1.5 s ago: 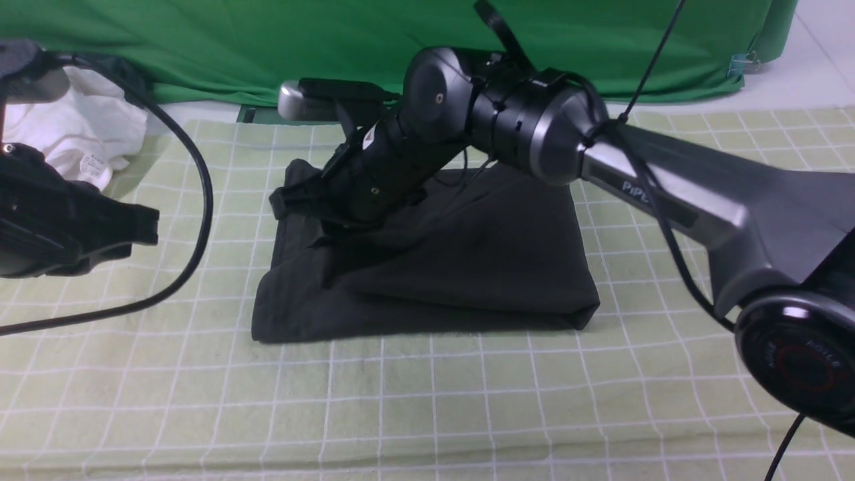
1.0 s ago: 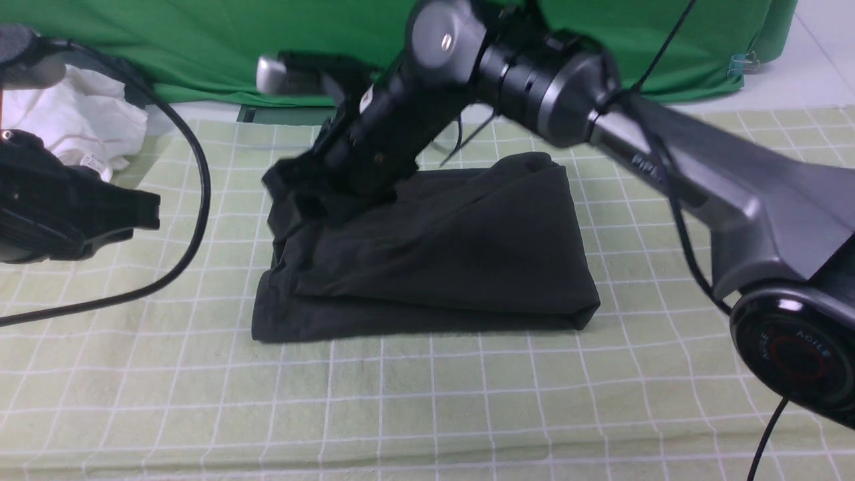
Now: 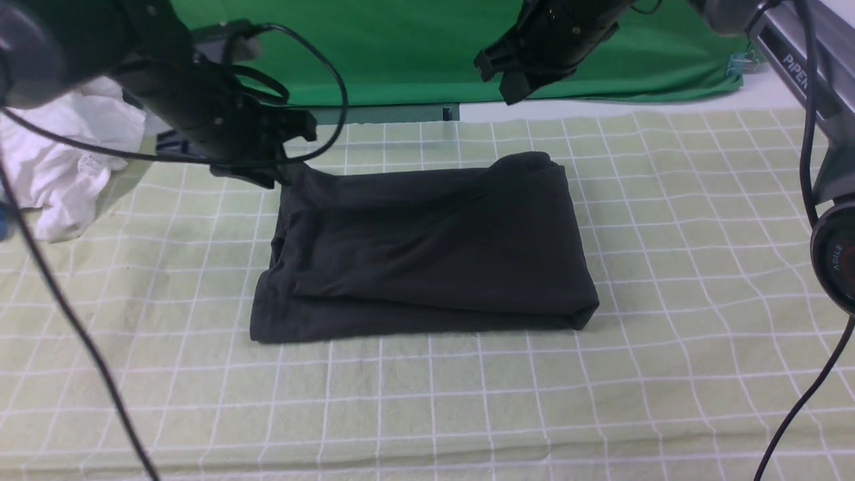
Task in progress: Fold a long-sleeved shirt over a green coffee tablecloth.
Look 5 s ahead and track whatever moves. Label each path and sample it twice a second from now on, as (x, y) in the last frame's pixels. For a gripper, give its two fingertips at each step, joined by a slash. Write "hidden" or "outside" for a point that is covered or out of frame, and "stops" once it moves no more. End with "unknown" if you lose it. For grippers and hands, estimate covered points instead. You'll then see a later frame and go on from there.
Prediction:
robot's left gripper: (275, 180)/(287, 178) (308, 213)/(339, 212) (305, 195)/(308, 195) (266, 190)/(269, 191) (264, 194)/(270, 195) (193, 210)/(233, 218) (212, 166)/(217, 166) (218, 161)/(223, 162) stops
robot's right gripper: (506, 91)/(506, 91) (507, 103)/(508, 103) (507, 103)/(508, 103) (507, 104)/(508, 104) (489, 157)/(502, 151) (508, 200)/(508, 200) (531, 218)/(531, 218) (478, 209)/(495, 192) (488, 226)/(501, 211) (487, 185)/(489, 183) (478, 162)/(480, 160)

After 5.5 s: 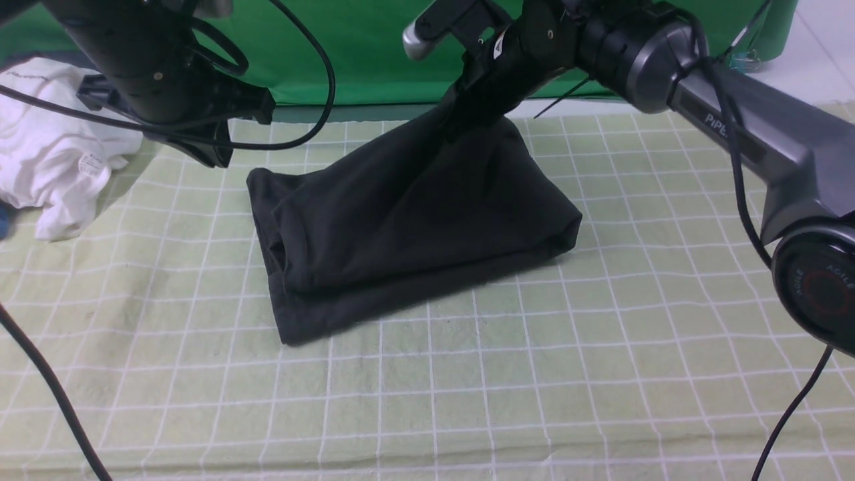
dark grey long-sleeved shirt: (409, 222) (410, 223) (411, 224) (410, 225) (409, 226) (469, 267) (485, 278) stops
robot's left gripper: (220, 157)/(225, 158) (226, 158)/(230, 158) (256, 197)/(260, 197) (270, 303)/(274, 304) (253, 298)/(257, 299) (190, 233)/(195, 234) (171, 243)/(177, 243) (179, 237)/(185, 238) (183, 224)/(189, 224) (185, 224)/(191, 224) (301, 250)/(305, 250)
robot's right gripper: (461, 109)/(463, 106) (450, 126)/(477, 102) (604, 133)/(604, 133) (556, 189)/(593, 180) (549, 234)/(556, 232) (615, 308)/(619, 307) (674, 318)/(710, 301) (619, 218)/(619, 218) (565, 194)/(566, 194) (610, 168)/(611, 168) (628, 315)/(628, 315)

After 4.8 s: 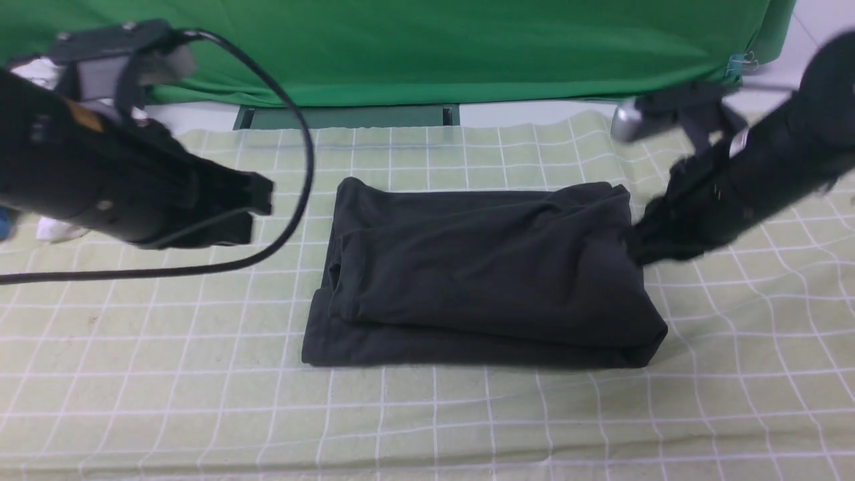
robot's left gripper: (240, 229)/(245, 229) (303, 291)/(307, 291) (227, 258)/(232, 259) (72, 243)/(78, 245) (67, 291)/(73, 292) (45, 268)/(51, 270) outside (21, 408)/(28, 408) stops
robot's right gripper: (636, 257)/(637, 257) (628, 353)/(628, 353) (756, 170)/(756, 169) outside outside outside outside outside outside outside outside

